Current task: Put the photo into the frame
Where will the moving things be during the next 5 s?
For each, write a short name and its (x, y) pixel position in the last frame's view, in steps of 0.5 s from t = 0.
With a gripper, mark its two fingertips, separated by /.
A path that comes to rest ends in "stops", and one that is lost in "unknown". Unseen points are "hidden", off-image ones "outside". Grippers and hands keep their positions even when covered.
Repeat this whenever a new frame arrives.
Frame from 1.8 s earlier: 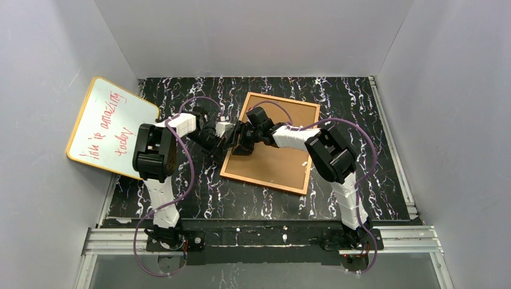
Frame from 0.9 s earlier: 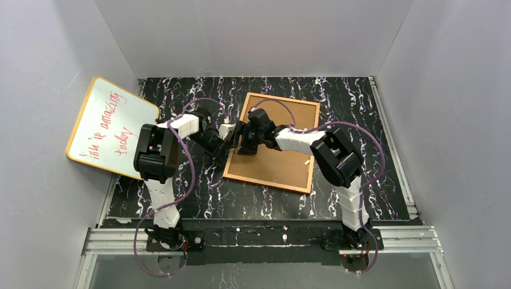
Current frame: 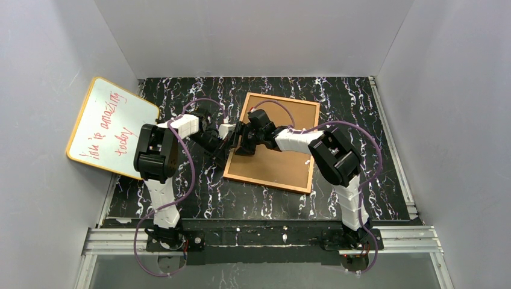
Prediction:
left gripper: (221, 160)/(228, 151) (219, 155)/(224, 149) (220, 163)/(225, 156) (227, 170)/(232, 163) (229, 170)/(234, 163) (220, 147)/(225, 141) (218, 133)/(222, 127) (222, 125)/(227, 121) stops
right gripper: (229, 146)/(239, 153) (230, 141)/(243, 147) (295, 115)/(311, 129) (309, 125)/(324, 141) (301, 113)/(317, 127) (293, 106)/(308, 119) (259, 101)/(271, 110) (238, 117)/(250, 122) (231, 118)/(242, 122) (227, 120)/(237, 124) (227, 121)/(236, 125)

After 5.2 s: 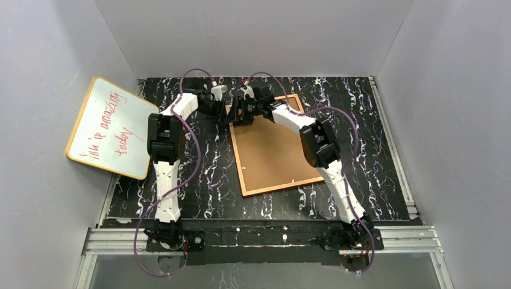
wooden picture frame: (273, 143) (273, 143) (273, 143) (274, 143) (275, 143) (271, 146) (270, 148) (270, 148) (275, 155) (281, 160) (282, 161)
left gripper: (223, 126)/(228, 121) (223, 126)/(228, 121) (223, 126)/(228, 121) (224, 136)/(229, 130) (233, 161)/(238, 154) (234, 174)/(241, 167) (207, 124)/(213, 123) (206, 127)/(213, 124) (210, 146)/(216, 141) (209, 160)/(215, 154) (212, 152)/(217, 148)
right gripper: (227, 121)/(236, 125) (227, 121)/(236, 125) (227, 121)/(236, 125) (265, 99)/(278, 108) (298, 97)/(311, 109) (271, 94)/(284, 105) (288, 94)/(302, 106) (302, 132)/(320, 146) (306, 153)/(324, 168) (306, 144)/(323, 159) (276, 134)/(292, 145)

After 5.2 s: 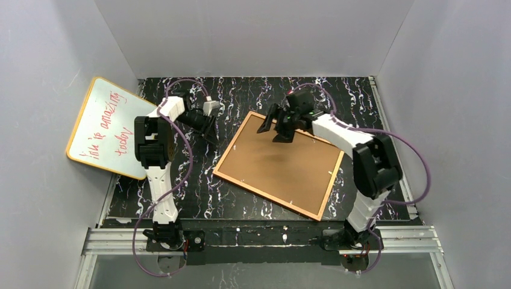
wooden picture frame: (282, 161) (282, 161) (282, 161) (282, 161) (282, 161) (282, 161) (282, 161) (282, 161) (277, 161) (273, 155) (273, 147)
left gripper: (214, 146)/(219, 142) (219, 156)/(224, 152) (219, 156)/(224, 153) (219, 156)/(224, 153) (219, 156)/(224, 153) (215, 151)/(221, 149) (209, 145)/(215, 145) (207, 148)/(214, 148) (196, 161)/(208, 156) (199, 158)/(211, 151) (214, 146)/(222, 137)
right gripper: (258, 132)/(274, 141) (233, 140)/(246, 148) (229, 142)/(242, 149) (228, 141)/(238, 148) (227, 140)/(236, 147) (231, 148)/(242, 155) (235, 169)/(247, 188) (237, 178)/(253, 194) (232, 175)/(247, 190) (232, 163)/(244, 172) (236, 151)/(246, 149)

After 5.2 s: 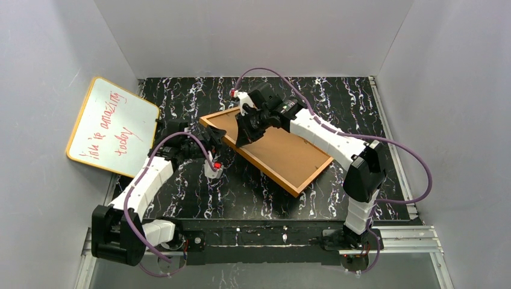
wooden picture frame: (272, 144) (272, 143) (270, 142) (266, 138) (258, 130) (251, 114) (267, 120) (263, 134) (258, 146) stops
left gripper: (219, 141)/(225, 132) (221, 139)/(229, 130) (219, 136)/(226, 127) (217, 128)/(219, 118) (205, 108)/(204, 93) (177, 84)/(191, 63) (185, 109)/(195, 88) (192, 135)/(199, 114) (196, 151)/(199, 129) (194, 149)/(196, 127) (194, 156)/(192, 135)
right gripper: (238, 146)/(246, 141) (241, 145)/(252, 142) (242, 150)/(257, 157) (242, 150)/(258, 162) (241, 131)/(254, 142) (253, 97)/(262, 104) (291, 109)/(302, 112) (292, 134)/(304, 137) (289, 153)/(304, 159) (303, 141)/(316, 147) (323, 142)/(331, 154)

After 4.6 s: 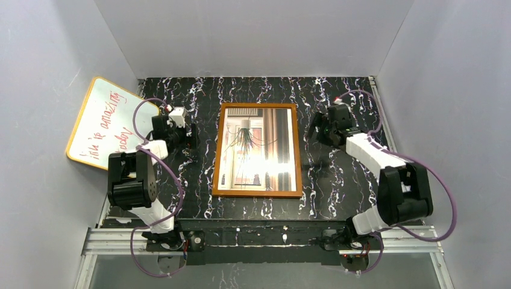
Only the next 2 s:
left gripper: (192, 148)/(195, 126) (194, 159)/(191, 139) (199, 161)/(196, 142) stops
right gripper: (307, 136)/(320, 141) (329, 144)/(336, 159) (333, 149)/(340, 164) (329, 152)/(339, 164) (328, 153)/(339, 164)

